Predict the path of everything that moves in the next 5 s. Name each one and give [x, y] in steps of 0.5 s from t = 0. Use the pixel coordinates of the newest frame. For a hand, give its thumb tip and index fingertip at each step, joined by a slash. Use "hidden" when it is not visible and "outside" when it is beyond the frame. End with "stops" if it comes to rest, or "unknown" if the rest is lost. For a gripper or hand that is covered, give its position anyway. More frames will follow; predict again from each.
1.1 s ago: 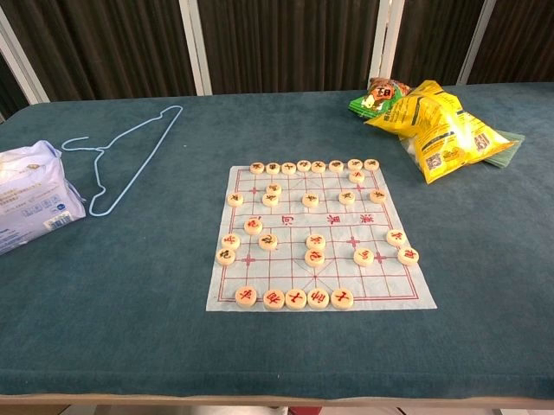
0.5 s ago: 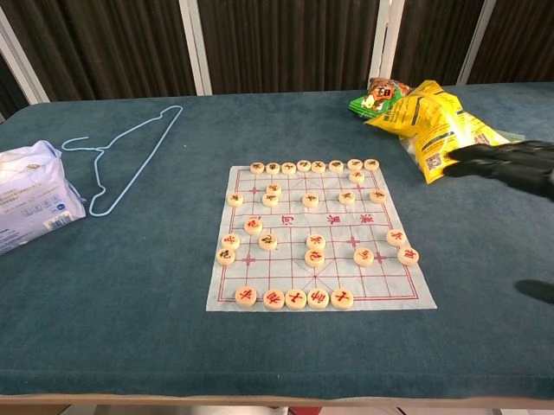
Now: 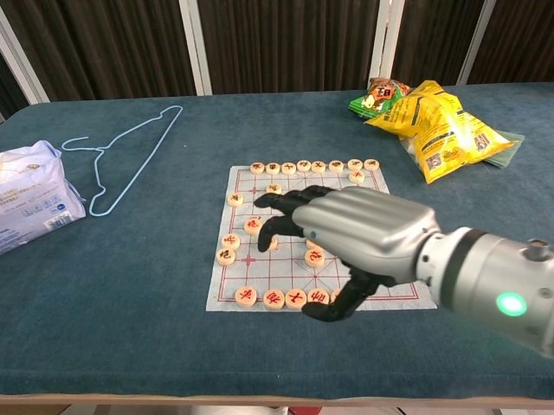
round wooden xiangqi piece with red elephant character: [274, 299] [274, 299] [274, 299] [274, 300] [272, 290] [261, 268] [222, 238] [218, 249] [221, 250] stops
right robot hand: [304, 308]/[262, 250] [272, 308]/[248, 273] [281, 311]/[263, 283] [279, 313]/[268, 291] [274, 303]/[265, 282] [262, 281]/[254, 260] [221, 250]/[218, 229] [217, 260]/[214, 241] [222, 260]/[217, 241] [250, 238]/[241, 197] [287, 208]/[277, 137]

